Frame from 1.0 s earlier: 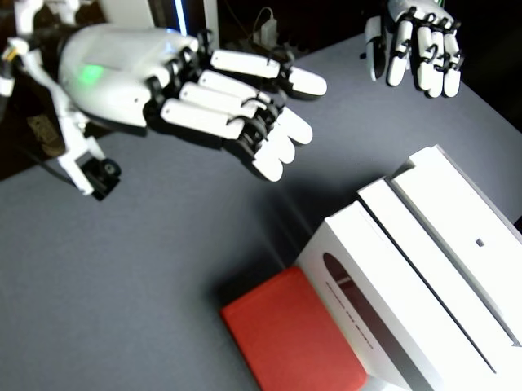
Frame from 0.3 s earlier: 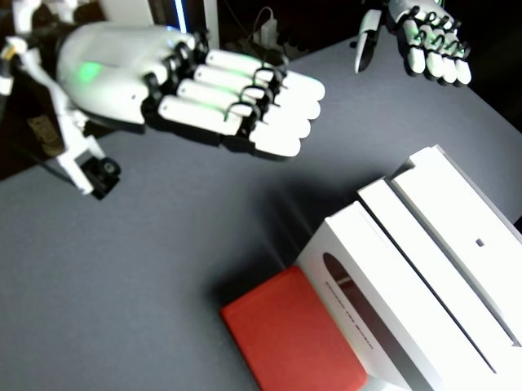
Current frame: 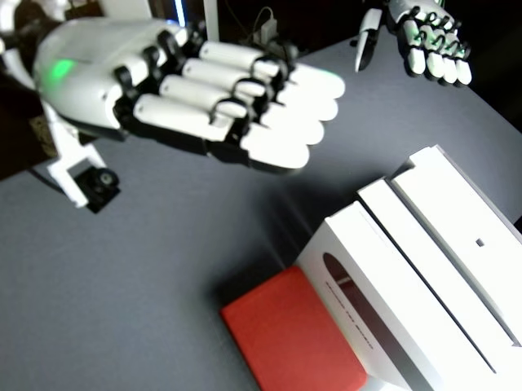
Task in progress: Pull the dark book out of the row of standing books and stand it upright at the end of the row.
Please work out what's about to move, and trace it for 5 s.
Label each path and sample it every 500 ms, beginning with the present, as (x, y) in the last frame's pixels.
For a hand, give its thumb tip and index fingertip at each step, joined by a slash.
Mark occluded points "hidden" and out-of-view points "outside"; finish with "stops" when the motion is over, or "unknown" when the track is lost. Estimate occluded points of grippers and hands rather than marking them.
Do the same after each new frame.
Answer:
black Let It Be book: (400, 283) (400, 283) (400, 283) (398, 270) (382, 241) (350, 203) (327, 177) (313, 166) (294, 163) (316, 163) (319, 161)
left white robot hand: (241, 106)/(342, 86) (306, 159)/(421, 152) (318, 187)/(427, 210) (311, 171)/(416, 189) (288, 133)/(388, 141) (262, 98)/(344, 93) (247, 83)/(318, 80) (238, 65)/(301, 70) (224, 41)/(294, 58) (228, 41)/(319, 21) (224, 42)/(321, 20)
right white robot hand: (357, 70)/(418, 72) (360, 72)/(417, 74) (360, 76)/(417, 78) (363, 79)/(416, 85) (365, 78)/(419, 87) (367, 77)/(423, 87) (369, 77)/(425, 86) stops

